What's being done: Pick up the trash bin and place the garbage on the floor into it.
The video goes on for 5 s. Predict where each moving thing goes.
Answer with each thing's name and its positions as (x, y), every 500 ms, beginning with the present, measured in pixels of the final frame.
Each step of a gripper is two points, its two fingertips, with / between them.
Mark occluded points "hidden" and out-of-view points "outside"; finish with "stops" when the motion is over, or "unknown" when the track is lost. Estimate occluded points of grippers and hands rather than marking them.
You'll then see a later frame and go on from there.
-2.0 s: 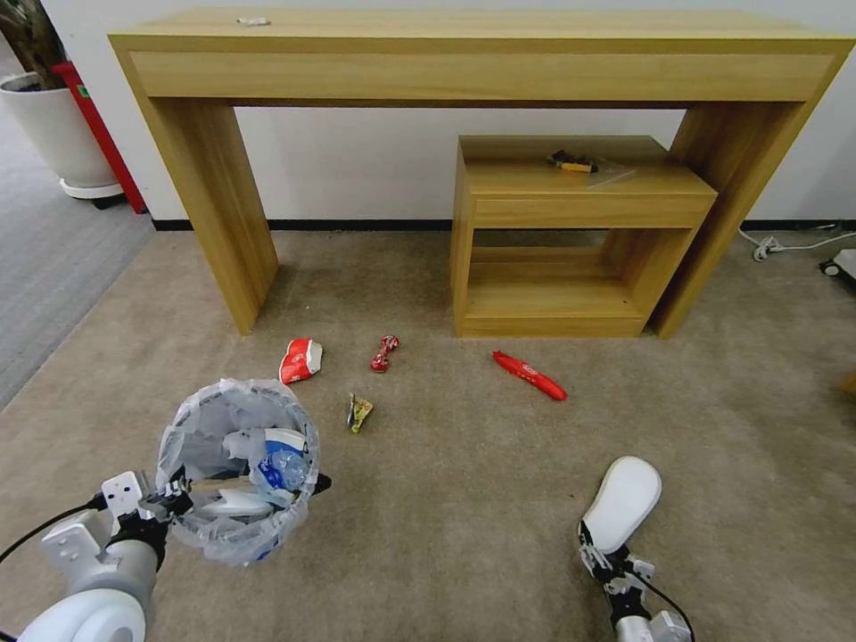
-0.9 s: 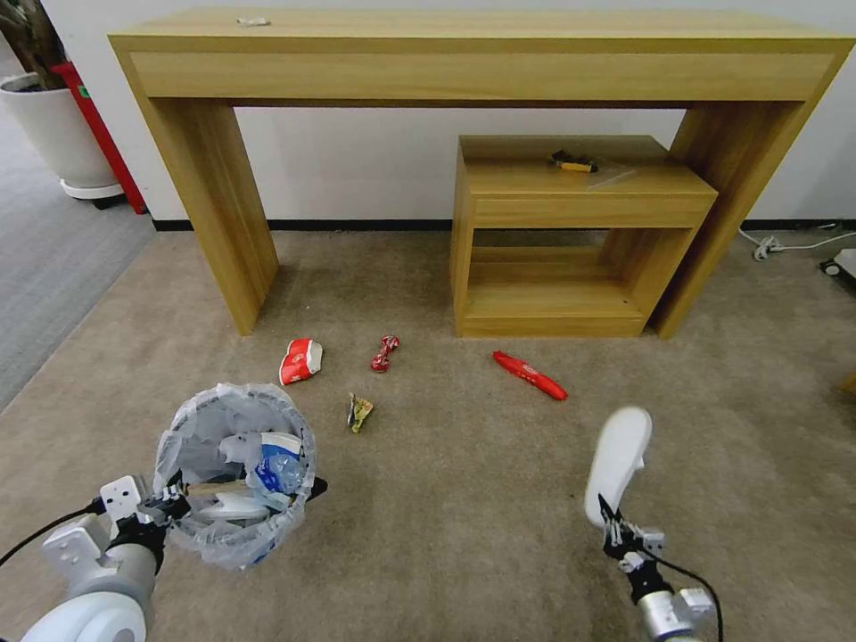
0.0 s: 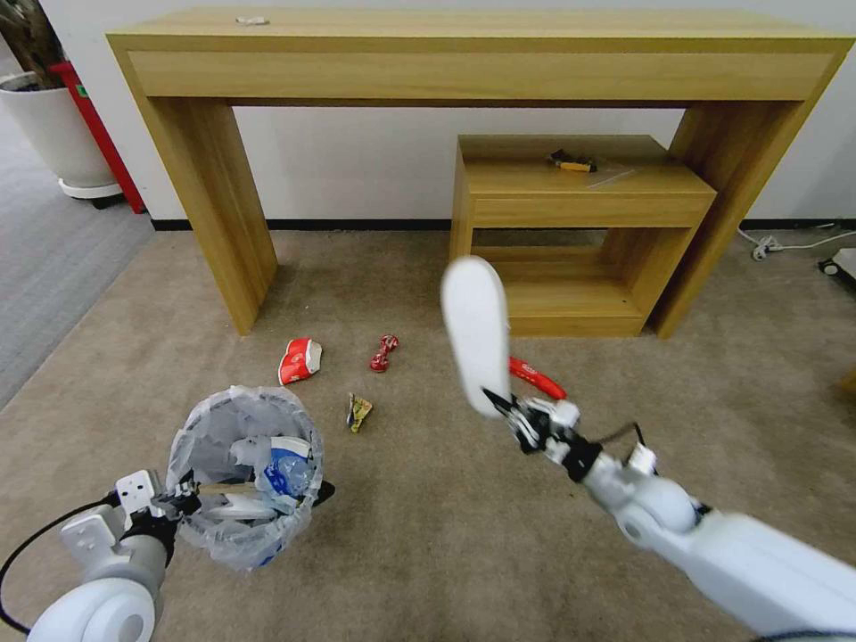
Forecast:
trash bin with plastic liner: (246, 478) (255, 467) (262, 459) (264, 455) (266, 454) (266, 452) (270, 454) (274, 457) (276, 461) (261, 464) (248, 459)
white slipper: (477, 336) (342, 309) (277, 340) (252, 359) (259, 376) (261, 395) (257, 412) (252, 429) (245, 445) (230, 449) (215, 446)
robot's left gripper: (192, 475)/(192, 475) (202, 464)/(203, 464) (213, 454)/(213, 454) (216, 448)/(216, 448) (218, 446)/(218, 445) (217, 447)/(218, 447) (223, 451)/(223, 451) (227, 450)/(227, 450) (220, 456)/(220, 456) (207, 462)/(207, 462) (190, 456)/(190, 455)
robot's right gripper: (486, 390)/(486, 391) (378, 370)/(378, 371) (310, 394)/(310, 395) (275, 415)/(275, 416) (306, 412)/(304, 419) (324, 395)/(310, 435) (334, 379)/(314, 436) (331, 375)/(311, 431) (392, 343)/(357, 382) (508, 367)/(467, 392) (587, 372)/(541, 387)

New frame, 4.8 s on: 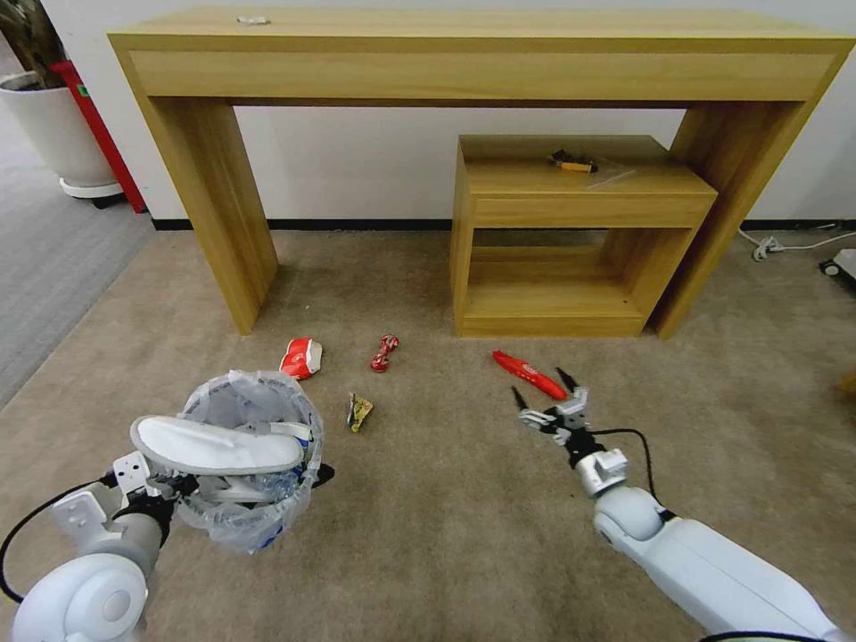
trash bin with plastic liner: (249, 460) (246, 456) (243, 456) (247, 458) (251, 459) (254, 459) (253, 459) (252, 460) (255, 462) (264, 463) (272, 464)
white slipper: (217, 447) (211, 445) (207, 447) (212, 449) (216, 449) (219, 449) (219, 449) (218, 450) (222, 452) (233, 453) (242, 454)
yellow snack wrapper: (358, 412) (384, 412) (411, 412) (407, 438) (405, 472) (414, 487) (445, 485) (486, 485) (503, 485) stops
crushed red paper cup: (300, 360) (322, 360) (346, 360) (341, 380) (336, 406) (342, 417) (369, 418) (404, 418) (419, 419) stops
red candy wrapper: (384, 353) (407, 353) (431, 353) (429, 372) (428, 398) (435, 409) (462, 408) (498, 409) (512, 409) stops
robot's left gripper: (193, 458)/(193, 458) (189, 457)/(189, 457) (184, 458)/(185, 457) (188, 459)/(189, 459) (193, 460)/(193, 460) (197, 461)/(197, 461) (197, 459)/(197, 459) (198, 459)/(199, 459) (201, 460)/(201, 460) (207, 462)/(208, 462) (221, 465)/(221, 465)
robot's right gripper: (559, 370)/(514, 389) (606, 378)/(559, 392) (597, 379)/(550, 395) (589, 379)/(543, 396) (576, 375)/(530, 393) (570, 375)/(524, 393) (565, 380)/(520, 399) (551, 383)/(507, 402) (551, 420)/(506, 437) (571, 470)/(522, 478) (553, 484)/(507, 498)

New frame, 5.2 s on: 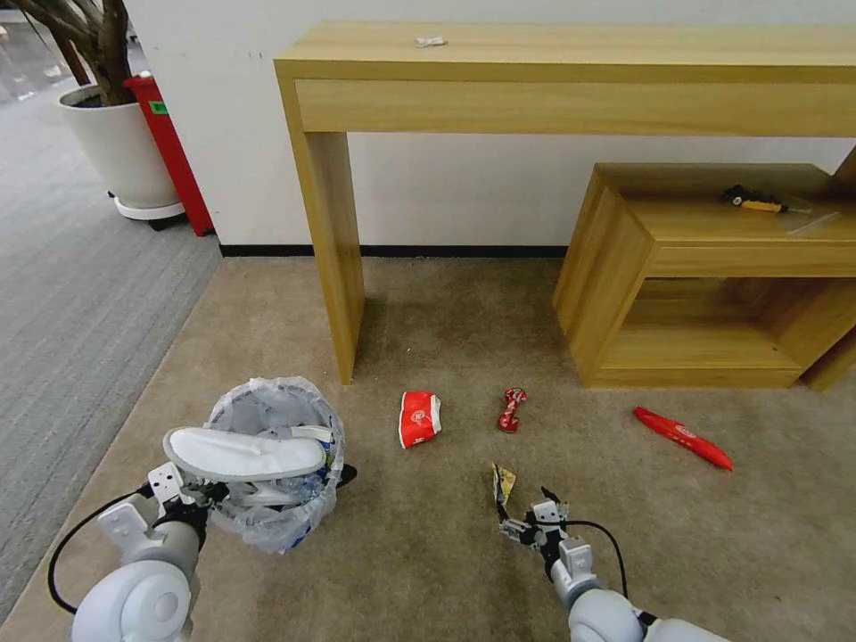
yellow snack wrapper: (503, 485) (503, 485) (503, 485) (503, 485) (505, 483) (497, 455) (461, 394) (413, 370) (368, 397) (324, 423) (302, 440)
robot's right gripper: (543, 490)/(498, 503) (546, 490)/(504, 503) (533, 489)/(495, 502) (519, 481)/(491, 492) (505, 487)/(500, 489) (499, 469)/(499, 469) (469, 394)/(469, 394) (403, 361)/(403, 362) (325, 402)/(325, 403) (291, 430)/(291, 430) (306, 419)/(298, 444)

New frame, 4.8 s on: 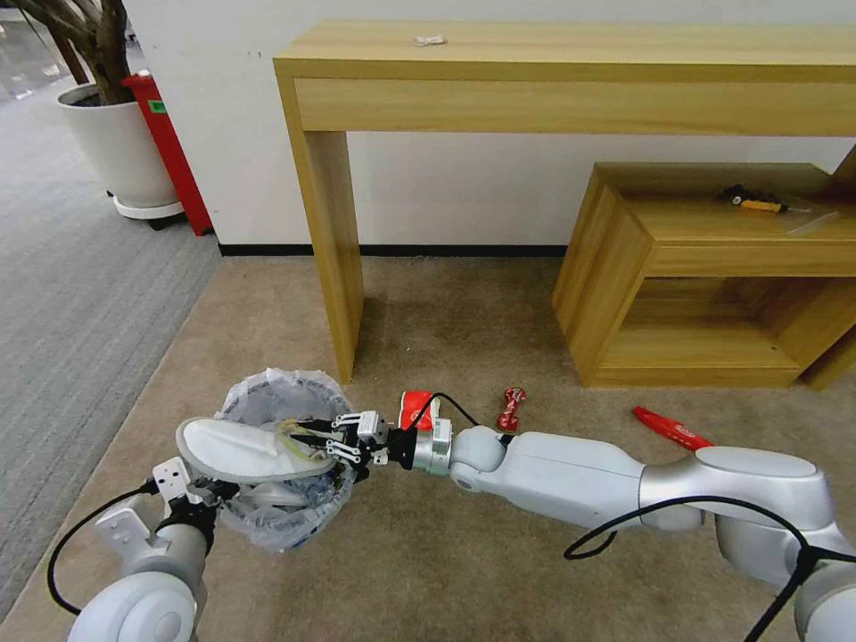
yellow snack wrapper: (297, 439) (310, 442) (320, 445) (321, 442) (323, 438) (324, 435) (324, 436) (326, 431) (328, 428) stops
robot's right gripper: (300, 427)/(297, 438) (337, 375)/(316, 413) (440, 328)/(402, 362) (517, 370)/(479, 389) (501, 401)/(466, 419) (460, 414)/(426, 431) (458, 416)/(426, 432) (452, 417)/(419, 432) (465, 411)/(429, 425) (450, 414)/(422, 427) (442, 425)/(432, 430)

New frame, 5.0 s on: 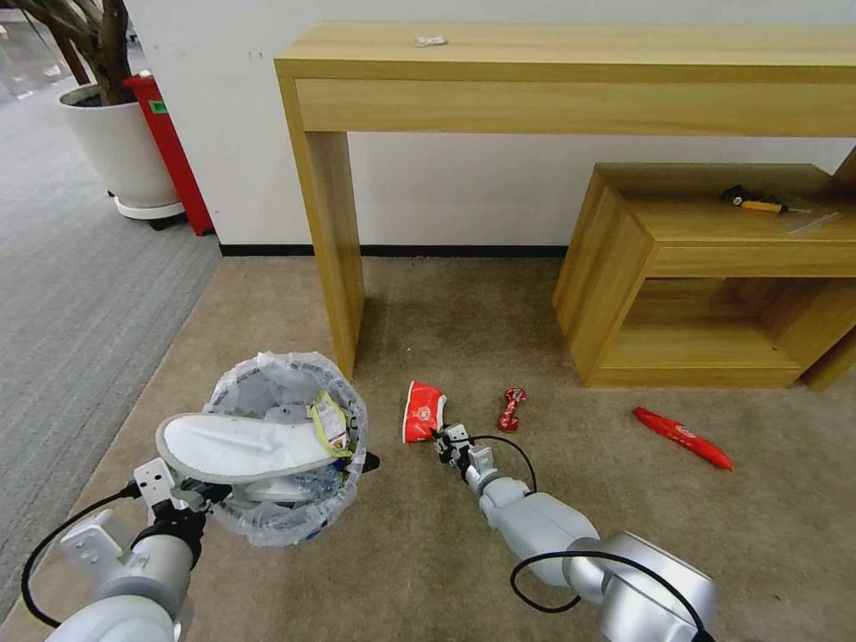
trash bin with plastic liner: (288, 448) (283, 459) (278, 471) (271, 480) (277, 474) (284, 464) (288, 458) (290, 461) (286, 471) (283, 478) (278, 474)
white slipper: (249, 447) (247, 457) (245, 468) (240, 474) (248, 467) (253, 458) (256, 455) (258, 459) (256, 468) (253, 476) (249, 474)
yellow snack wrapper: (330, 424) (324, 435) (318, 447) (311, 455) (317, 450) (324, 443) (328, 445) (332, 452) hidden hidden hidden
crushed red paper cup: (423, 412) (419, 399) (415, 387) (398, 336) (342, 334) (303, 383) (291, 424) (294, 437) (302, 454) (307, 466) (302, 462)
robot's left gripper: (227, 451)/(228, 450) (227, 456)/(227, 456) (221, 473)/(221, 473) (211, 482)/(211, 482) (216, 474)/(216, 474) (225, 464)/(225, 464) (229, 458)/(230, 458) (233, 461)/(233, 461) (229, 468)/(229, 468) (222, 477)/(222, 477) (221, 478)/(221, 478)
robot's right gripper: (442, 425)/(432, 430) (436, 425)/(435, 425) (431, 403)/(431, 403) (430, 347)/(429, 348) (383, 335)/(383, 335) (340, 390)/(340, 390) (323, 431)/(323, 431) (330, 436)/(330, 437) (345, 403)/(330, 435) (434, 310)/(389, 343) (612, 332)/(560, 340)

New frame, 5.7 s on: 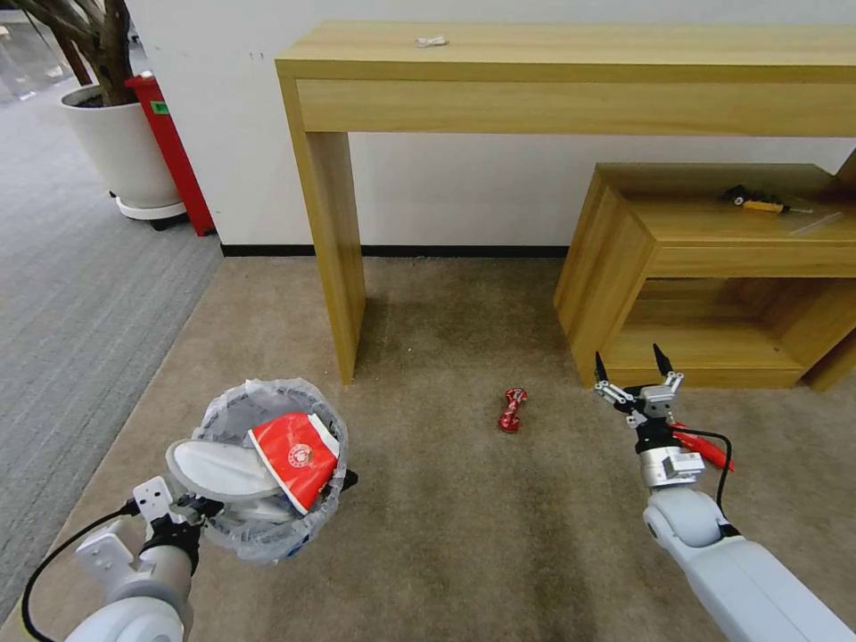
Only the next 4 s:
red candy wrapper: (512, 409) (513, 415) (514, 422) (515, 428) (517, 433) stops
robot's right gripper: (657, 347)/(599, 355) (642, 342)/(585, 351) (635, 350)/(578, 358) (634, 350)/(578, 358) (619, 391)/(569, 390) (603, 450)/(557, 448) (559, 454)/(519, 449) (534, 443)/(498, 437) (535, 440)/(504, 435)

